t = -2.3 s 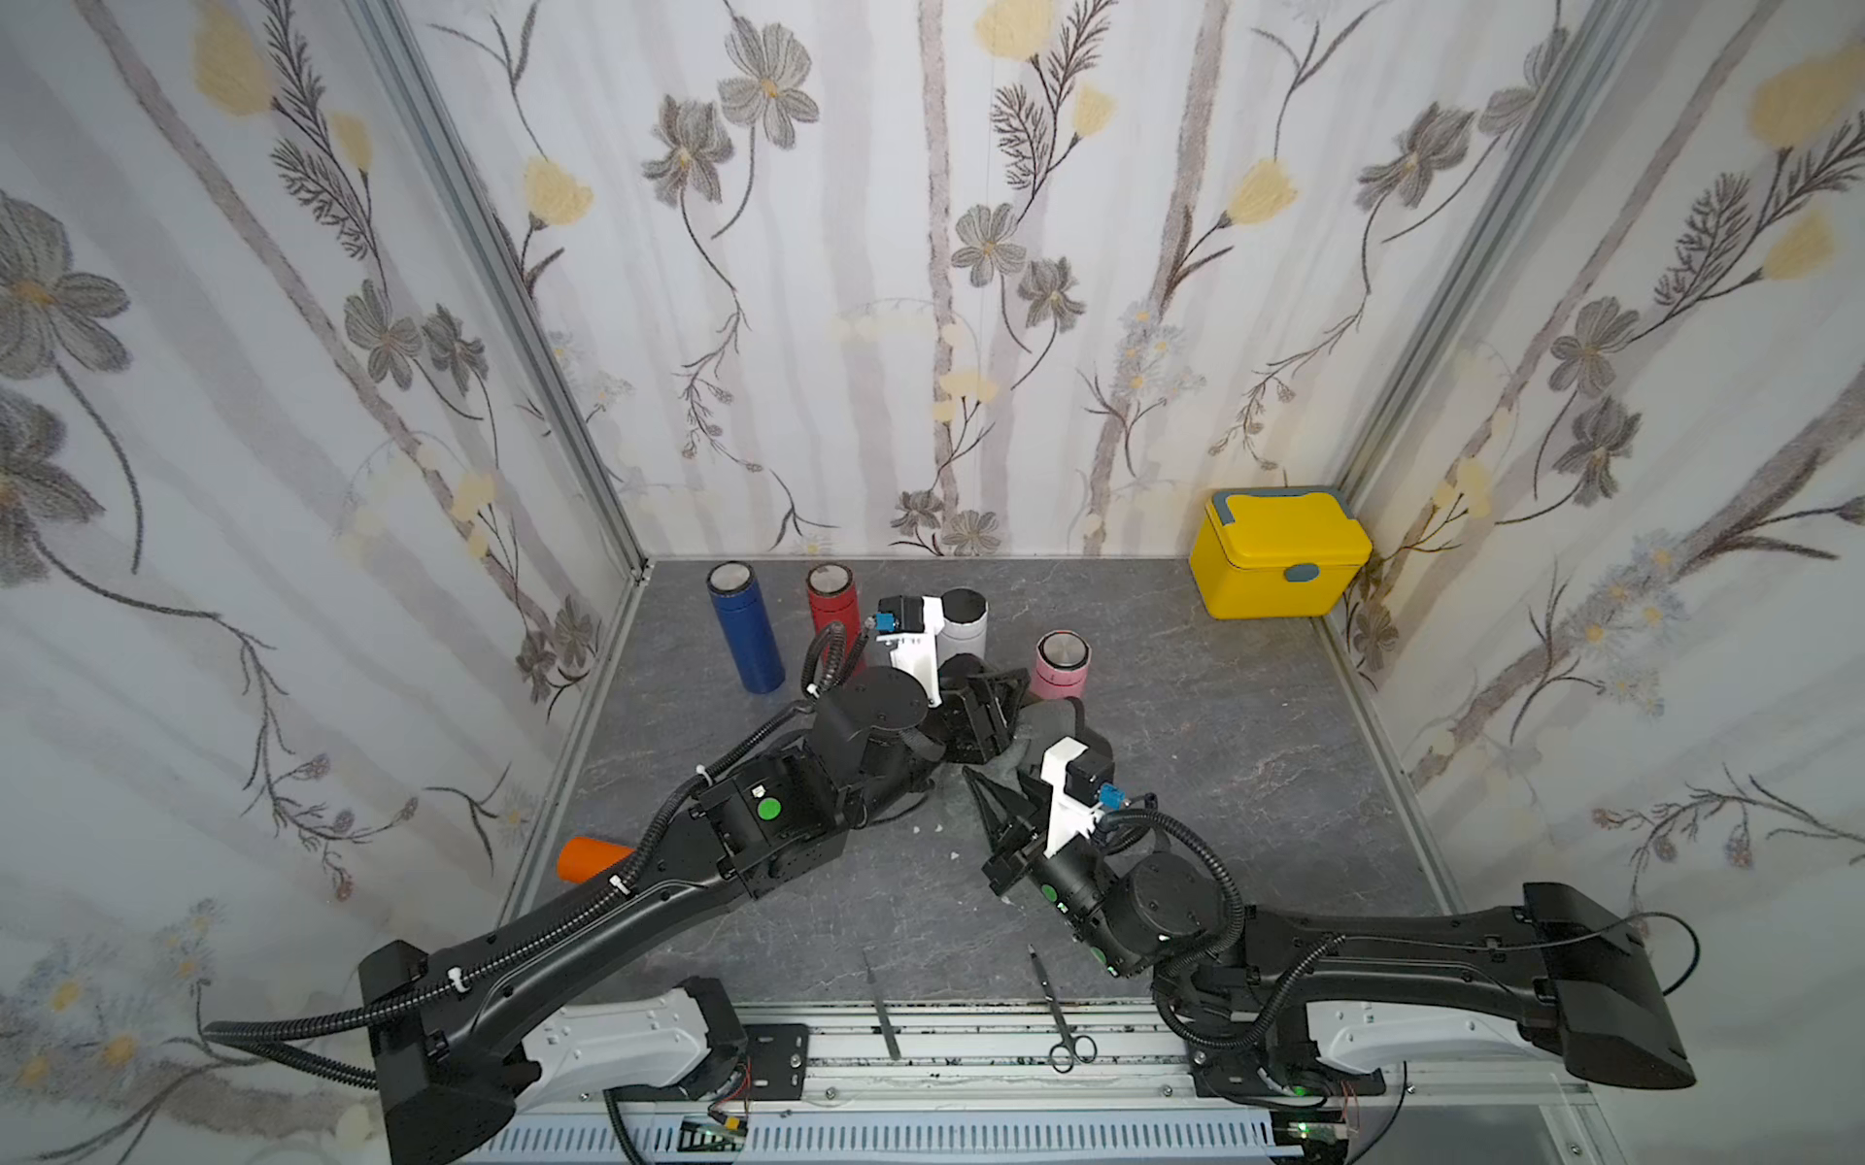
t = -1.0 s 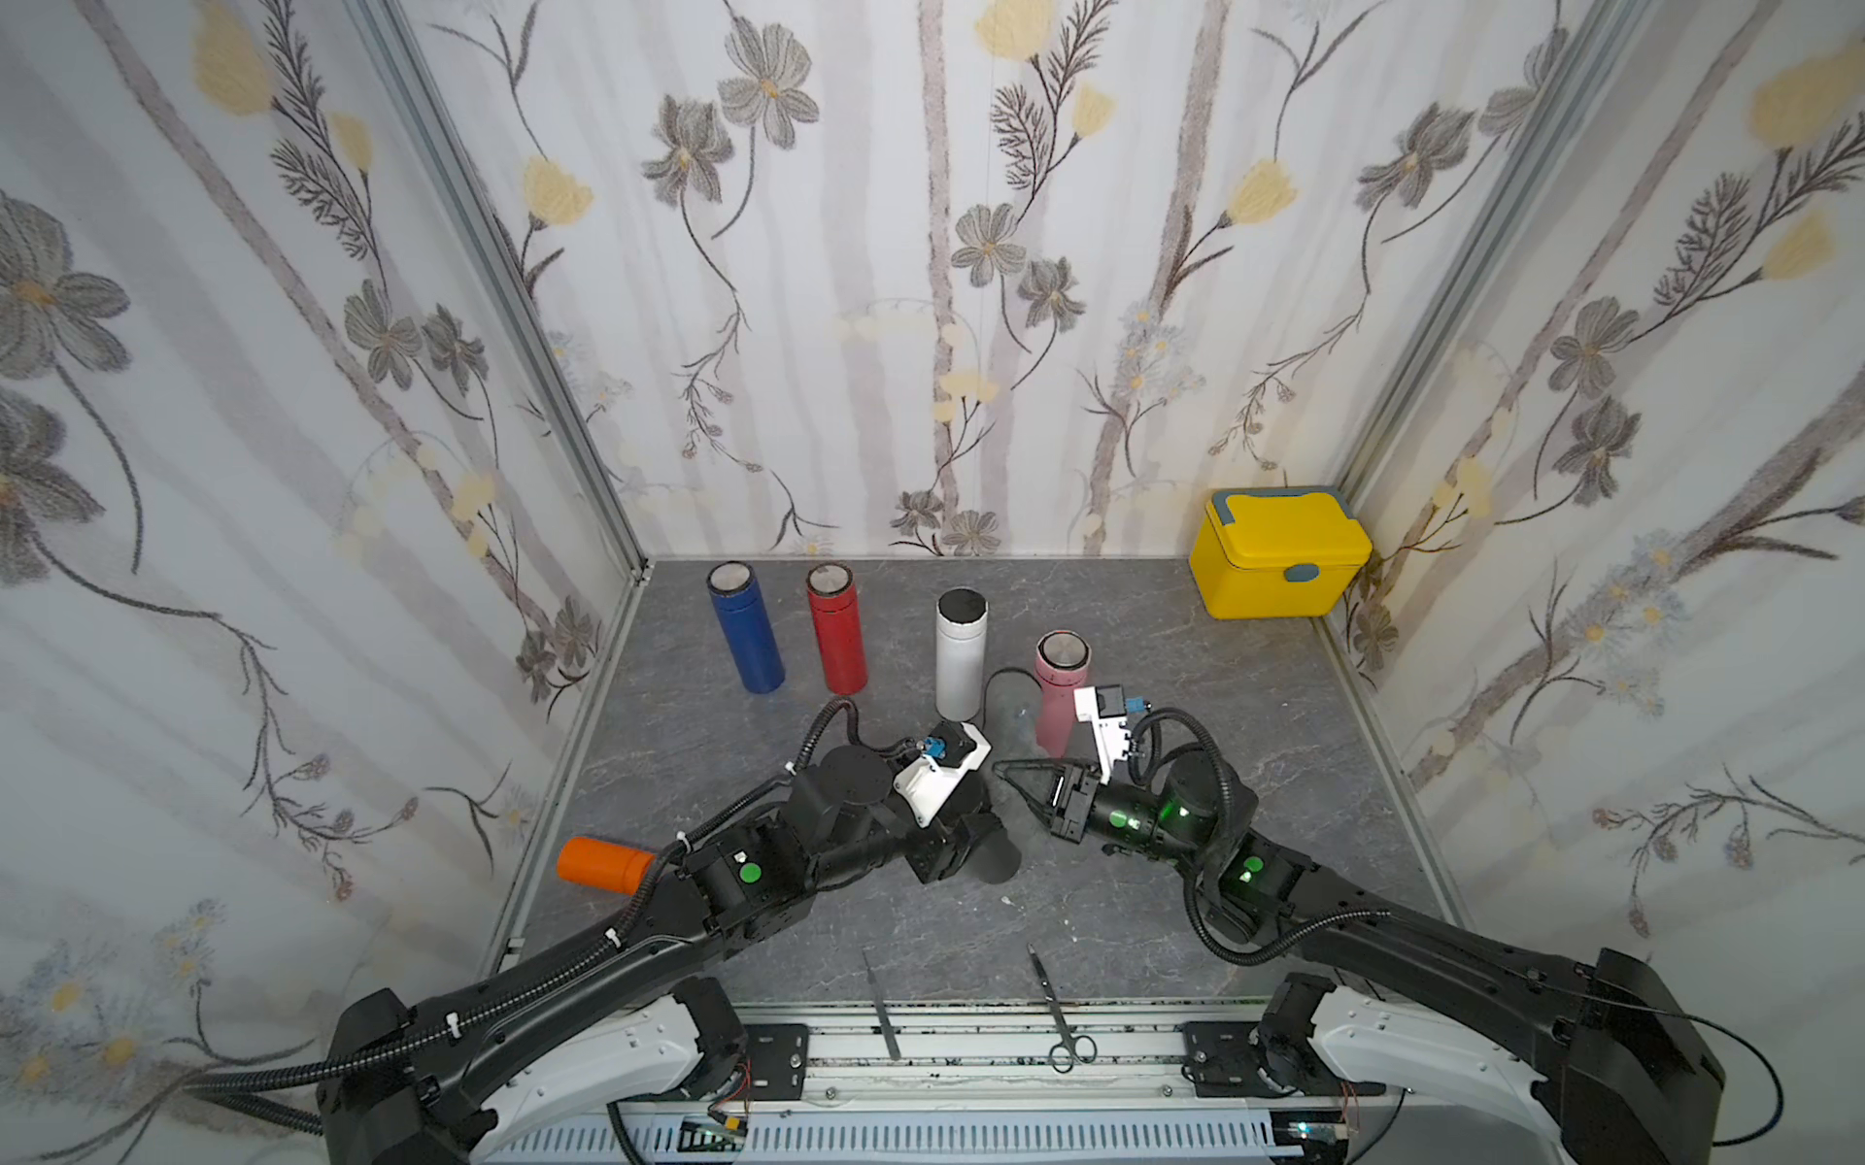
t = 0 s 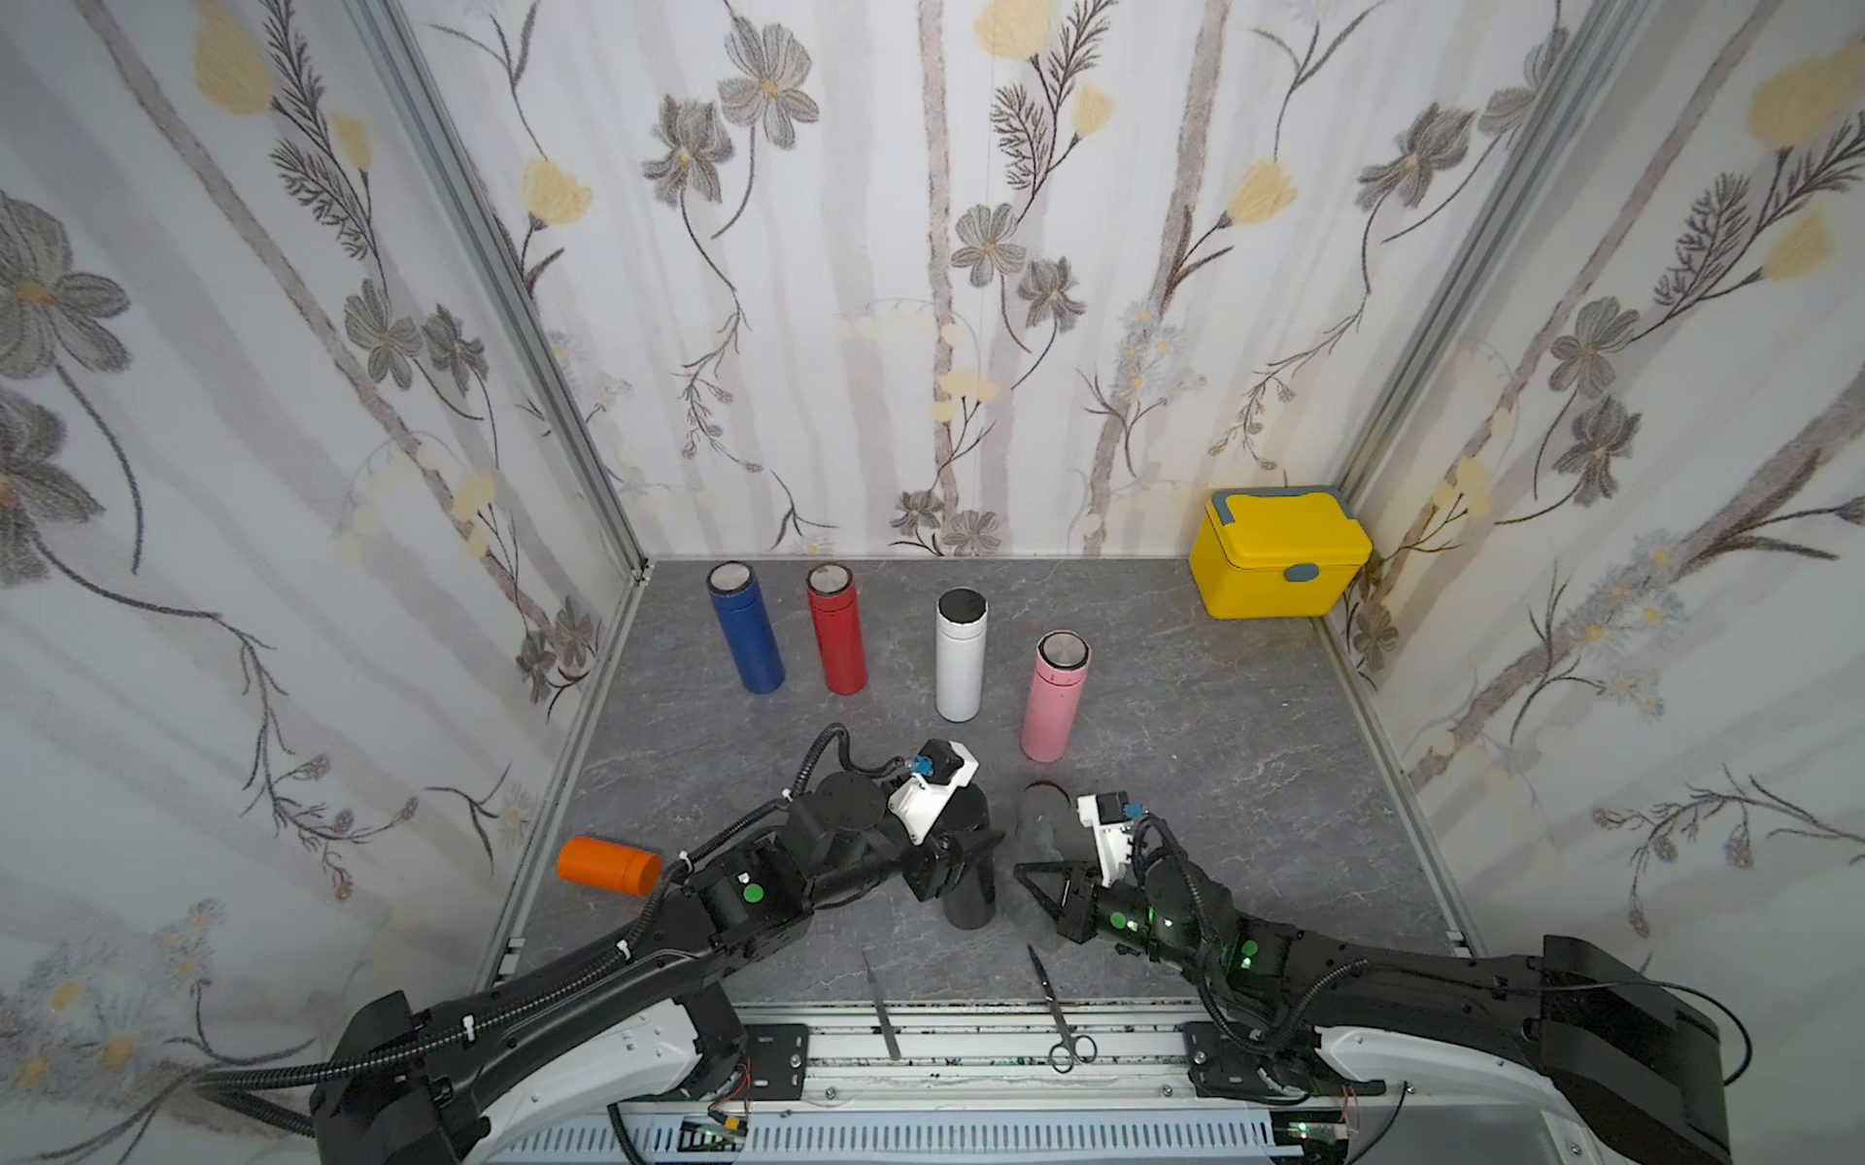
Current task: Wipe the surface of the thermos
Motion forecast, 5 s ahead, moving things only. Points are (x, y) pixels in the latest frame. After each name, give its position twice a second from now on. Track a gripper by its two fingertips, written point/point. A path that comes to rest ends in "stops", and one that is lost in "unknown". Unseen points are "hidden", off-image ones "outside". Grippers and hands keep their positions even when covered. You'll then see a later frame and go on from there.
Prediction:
black thermos: (968, 859) (968, 862) (967, 864) (964, 861) (969, 866) (982, 871) (966, 836) (947, 837) (932, 843) stops
grey cloth: (1035, 850) (1031, 849) (1028, 846) (1027, 836) (1019, 813) (1012, 789) (1039, 814) (1032, 736) (959, 729) (941, 724) (966, 755)
robot's left gripper: (967, 793)/(999, 833) (968, 804)/(999, 843) (962, 802)/(994, 840) (959, 800)/(992, 837) (986, 801)/(1014, 845) (1000, 795)/(1024, 845) (979, 763)/(1012, 806) (947, 770)/(984, 804) stops
robot's right gripper: (1017, 869)/(1021, 868) (1032, 782)/(1036, 781) (1007, 867)/(1011, 866) (985, 826)/(989, 824) (1009, 791)/(1011, 789) (998, 839)/(999, 837) (1043, 823)/(1046, 821) (1025, 749)/(1029, 746) (944, 784)/(948, 781) (900, 766)/(906, 762) (975, 785)/(981, 781)

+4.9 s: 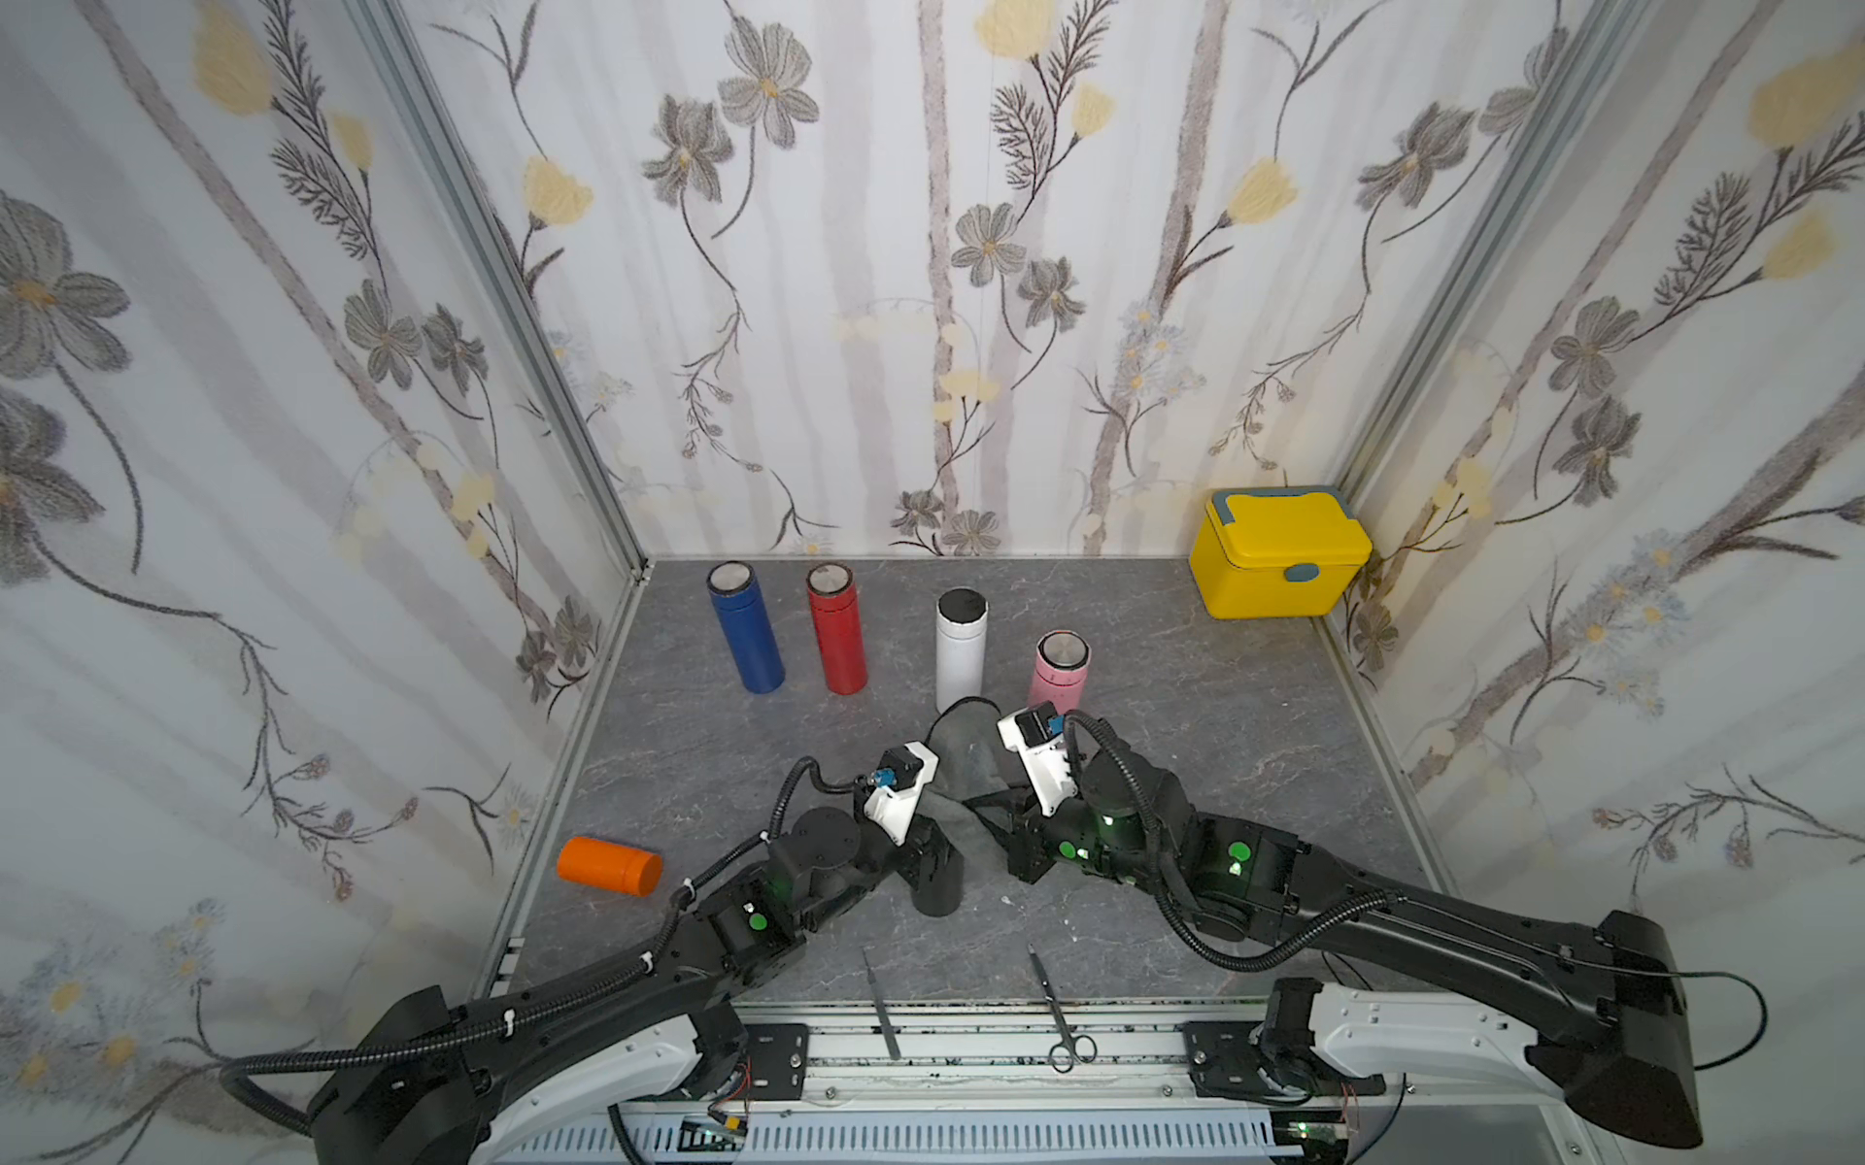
black thermos: (930, 845) (941, 833) (931, 816) (920, 800) (909, 783) (902, 771) (912, 755) (931, 753) (916, 726) (880, 716) (874, 719)
grey cloth: (973, 766) (938, 711) (969, 748) (1000, 784) (1032, 821) (978, 826) (1016, 836) (1050, 796) (1078, 766) stops
robot's left gripper: (935, 772)/(973, 804) (940, 767)/(979, 796) (908, 717)/(953, 731) (863, 703)/(896, 700) (827, 711)/(853, 703) (834, 707)/(862, 699) (821, 697)/(849, 689) (852, 690)/(880, 682) (850, 666)/(890, 657) (833, 652)/(881, 647) (836, 651)/(883, 649)
robot's right gripper: (967, 803)/(973, 799) (923, 741)/(929, 737) (1025, 823)/(1031, 819) (1025, 829)/(1031, 825) (1026, 850)/(1028, 845) (964, 848)/(967, 842) (1028, 860)/(1033, 856) (1021, 814)/(1026, 809) (1082, 786)/(1087, 781) stops

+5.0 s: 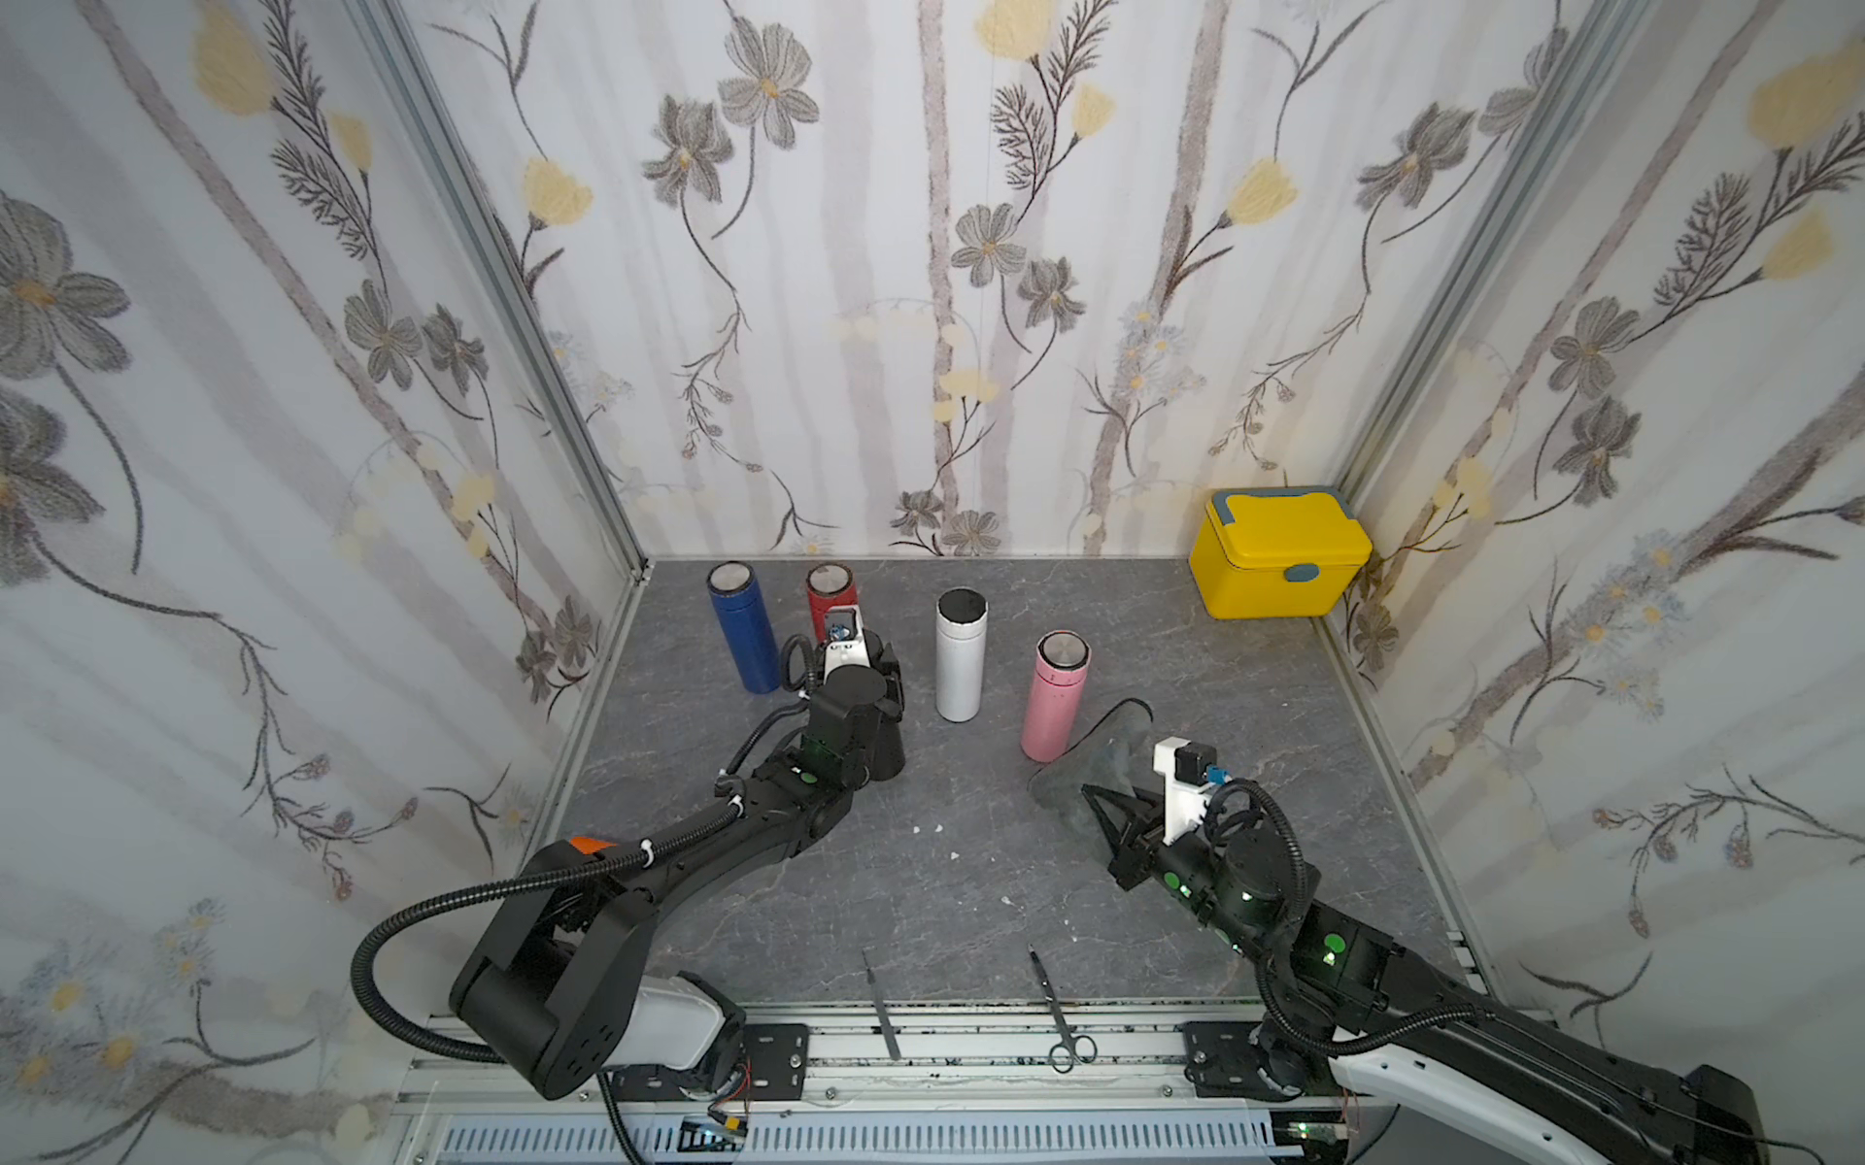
white thermos: (959, 652) (959, 652) (959, 652) (959, 652) (959, 652) (959, 652) (956, 629) (955, 620) (957, 705) (949, 747) (945, 794)
grey cloth: (1093, 763) (1104, 760) (1107, 746) (1112, 741) (1117, 738) (1120, 741) (1117, 740) (1096, 745) (1029, 769) (994, 784) (994, 822)
robot's left gripper: (836, 651)/(883, 649) (827, 656)/(903, 652) (844, 572)/(926, 562) (921, 553)/(999, 551) (936, 603)/(1007, 605) (937, 625)/(997, 627) (940, 613)/(985, 615) (909, 568)/(964, 568) (928, 697)/(975, 701) (919, 712)/(965, 718) (930, 761)/(972, 780)
robot's right gripper: (1087, 785)/(1093, 782) (1095, 783)/(1101, 780) (1098, 766)/(1104, 764) (1099, 750)/(1105, 748) (1108, 755)/(1114, 754) (1115, 757)/(1122, 756) (1112, 757)/(1119, 756) (1099, 761)/(1104, 758) (1012, 802)/(1014, 795) (1015, 817)/(1021, 814) (979, 813)/(982, 809)

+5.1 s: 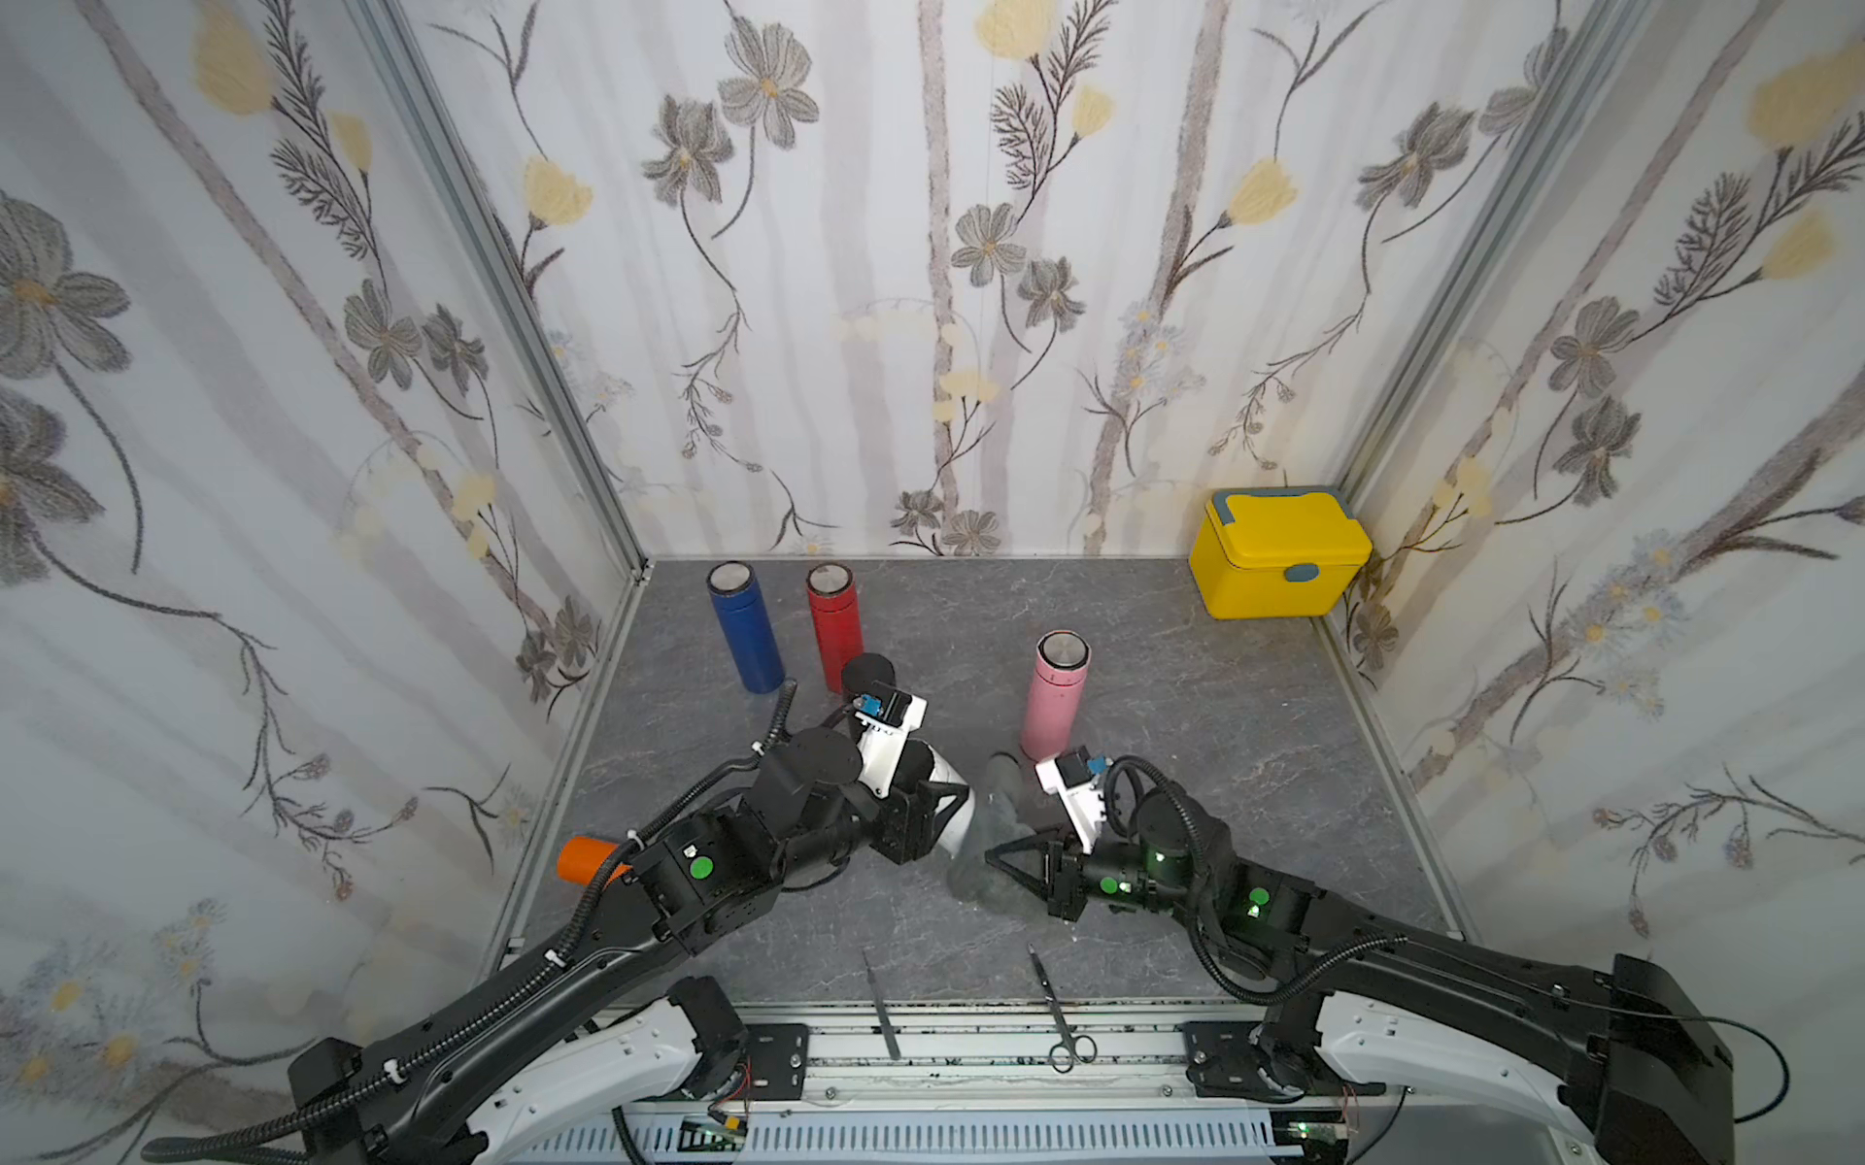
white thermos: (944, 804) (979, 830) (973, 818) (973, 821) (975, 767) (994, 762) (1003, 799) (996, 823) (993, 828) (995, 823) (1006, 809)
grey cloth: (994, 830) (1035, 751) (1037, 836) (1030, 808) (1028, 802) (1055, 784) (1078, 774) (1053, 787) (1053, 819) (1054, 779) (1039, 838)
robot's left gripper: (925, 771)/(966, 794) (956, 784)/(992, 816) (952, 777)/(990, 807) (960, 788)/(998, 819) (964, 731)/(1009, 741) (959, 746)/(1007, 753) (981, 769)/(1021, 803) (986, 796)/(1017, 839) (982, 796)/(1013, 839) (986, 798)/(1018, 840) (979, 760)/(1022, 787)
robot's right gripper: (989, 853)/(992, 849) (1021, 778)/(1025, 776) (1034, 852)/(1039, 850) (1011, 802)/(1016, 800) (1021, 824)/(1025, 820) (1025, 827)/(1032, 824) (1096, 783)/(1102, 783) (1013, 769)/(1016, 767) (1047, 856)/(1051, 856) (1022, 793)/(1027, 791) (1025, 863)/(1030, 860)

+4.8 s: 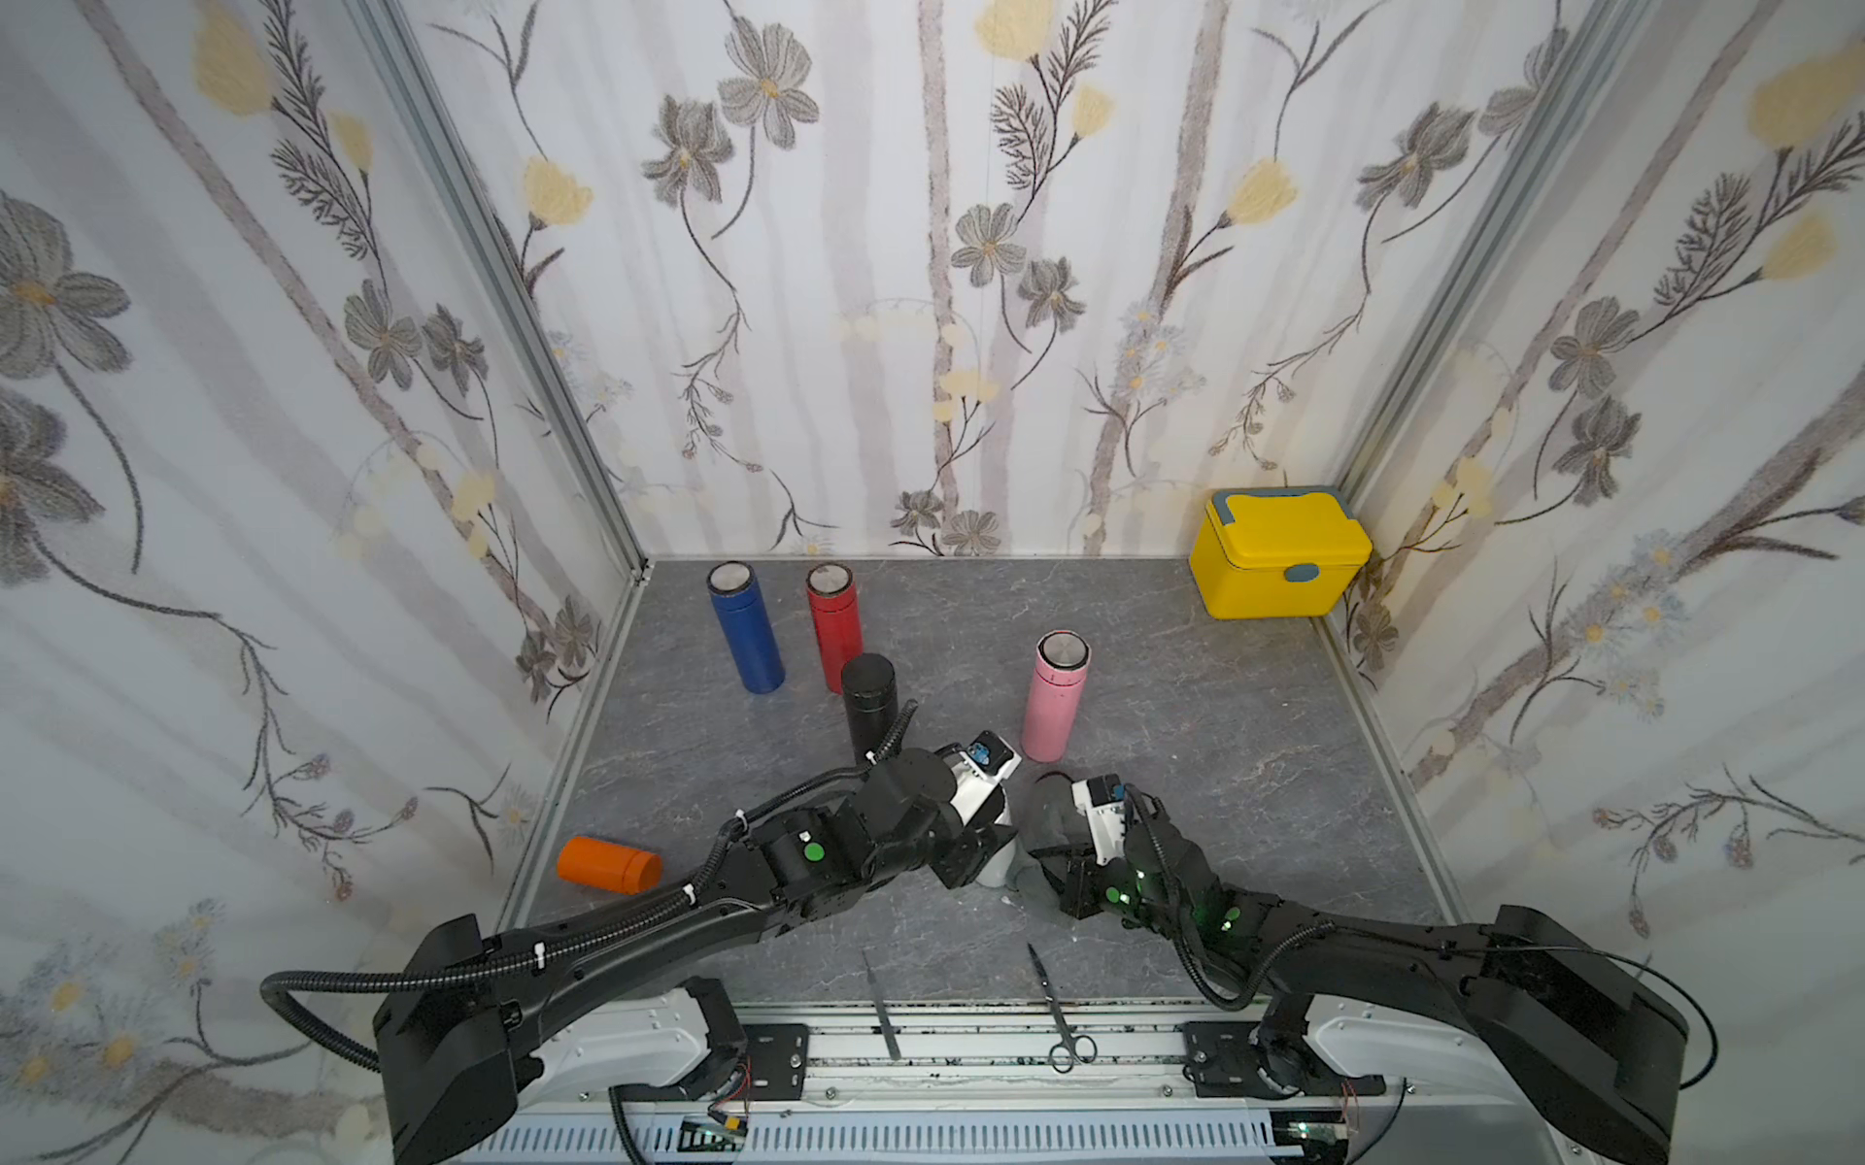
white thermos: (991, 821) (1029, 789) (1020, 783) (1008, 775) (997, 779) (994, 786) stops
grey cloth: (1043, 839) (1032, 836) (1019, 844) (1032, 830) (1045, 824) (1081, 803) (1087, 795) (1093, 786) (1097, 778) (1097, 772) (1085, 757)
robot's left gripper: (978, 792)/(1012, 831) (983, 779)/(1031, 791) (982, 775)/(1032, 779) (986, 775)/(1035, 780) (973, 771)/(1019, 790) (959, 781)/(1001, 807) (941, 772)/(1006, 814) (953, 750)/(1021, 797) (974, 751)/(1027, 787) stops
robot's right gripper: (1031, 857)/(1036, 856) (1005, 857)/(1011, 853) (972, 828)/(979, 827) (1019, 848)/(1026, 849) (1016, 834)/(1023, 833) (1063, 817)/(1069, 816) (1079, 804)/(1085, 805) (1078, 792)/(1083, 792) (1077, 780)/(1082, 780) (1076, 776)/(1081, 776) (1083, 749)/(1088, 750)

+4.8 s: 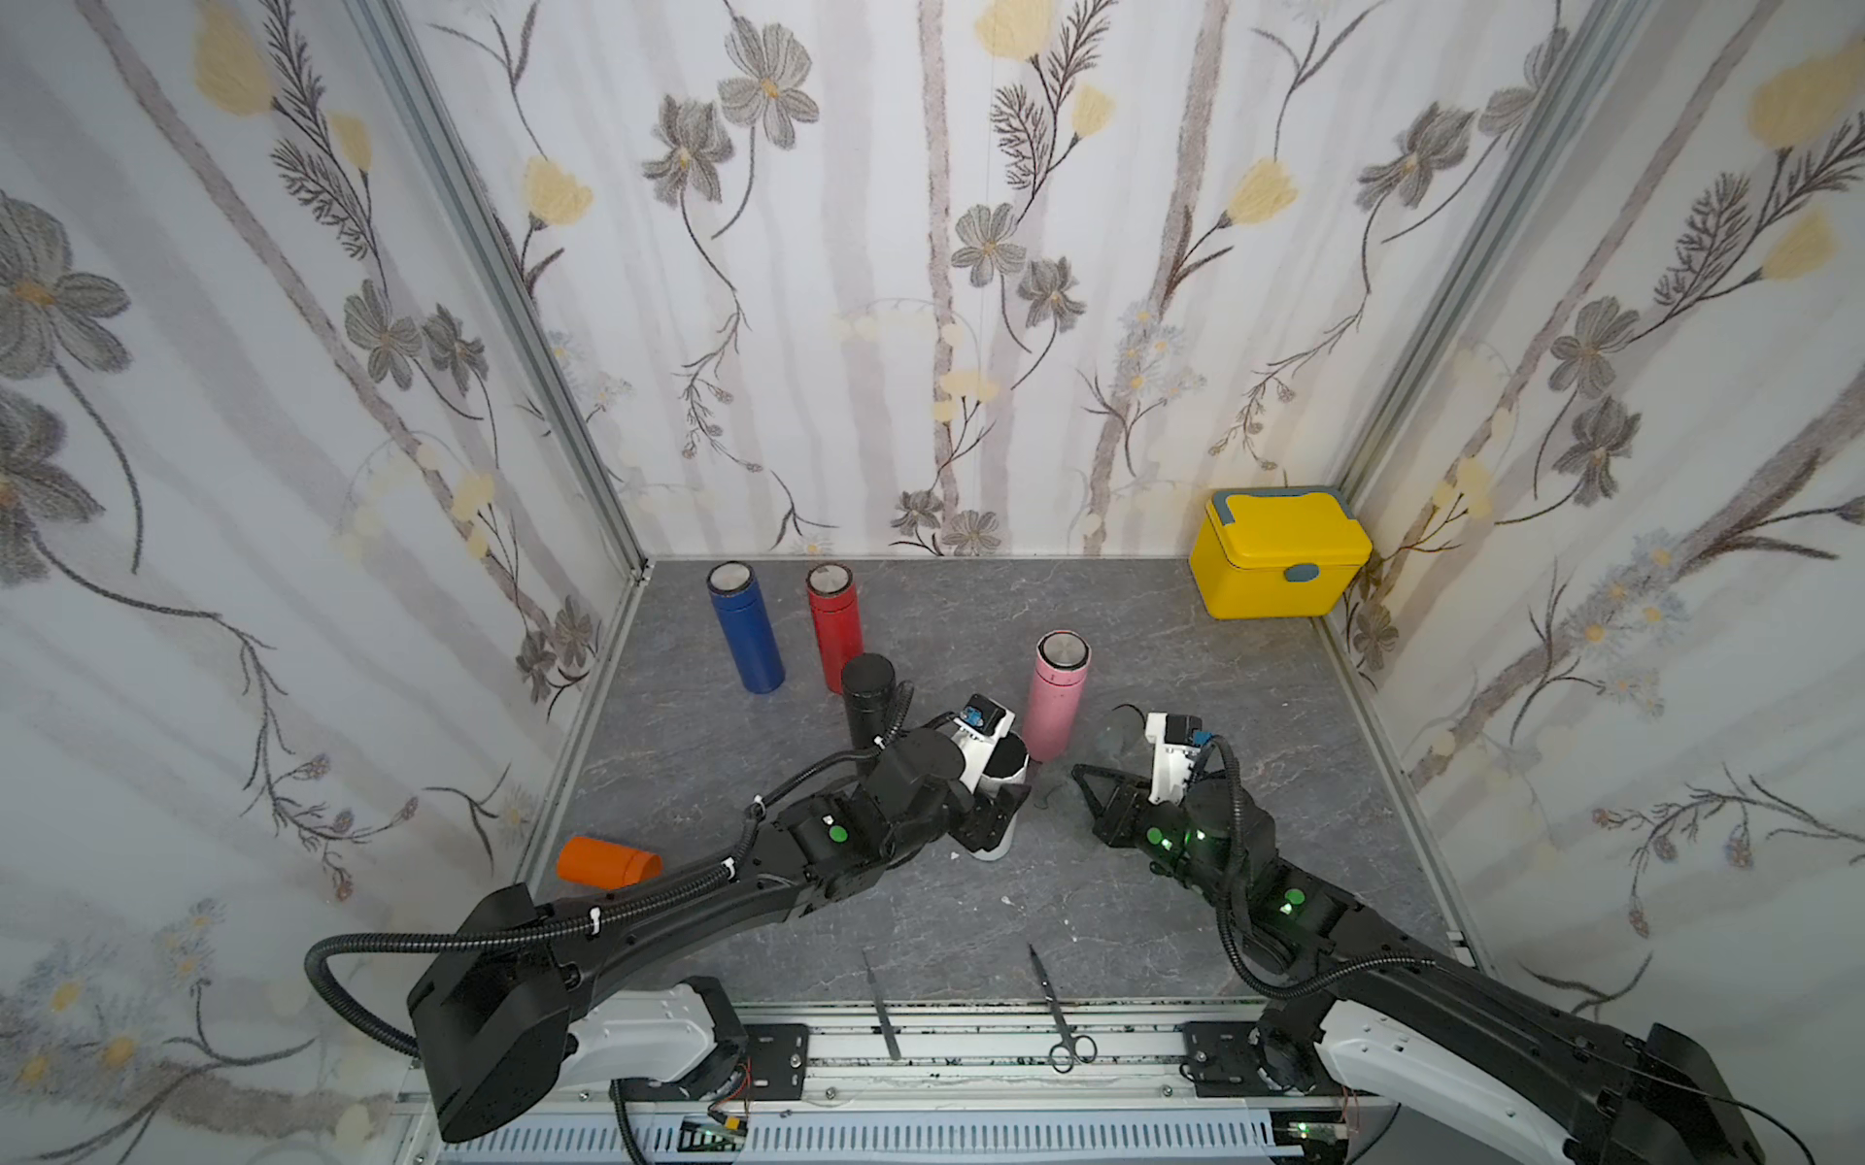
white thermos: (994, 795) (989, 798) (984, 800) (983, 802) (984, 803) (985, 805) (984, 806) (986, 791) (980, 755) (962, 740) (960, 729)
grey cloth: (1099, 769) (1065, 740) (1031, 711) (1011, 702) (999, 708) (990, 706) (1000, 717) (1069, 793) (1096, 787) stops
robot's left gripper: (979, 757)/(1026, 791) (990, 757)/(1026, 784) (980, 756)/(1017, 785) (965, 752)/(1016, 792) (973, 753)/(1012, 784) (981, 758)/(1018, 792) (983, 758)/(1019, 792) (976, 736)/(1018, 763) (944, 691)/(990, 702) (911, 677)/(949, 680) (866, 673)/(896, 675)
robot's right gripper: (1077, 769)/(1082, 769) (1084, 706)/(1090, 706) (1018, 719)/(1022, 718) (992, 733)/(995, 732) (955, 726)/(959, 726) (1006, 763)/(1011, 761) (979, 747)/(984, 744) (1066, 820)/(1071, 818) (1099, 813)/(1103, 811) (1082, 799)/(1085, 795) (1083, 815)/(1086, 812)

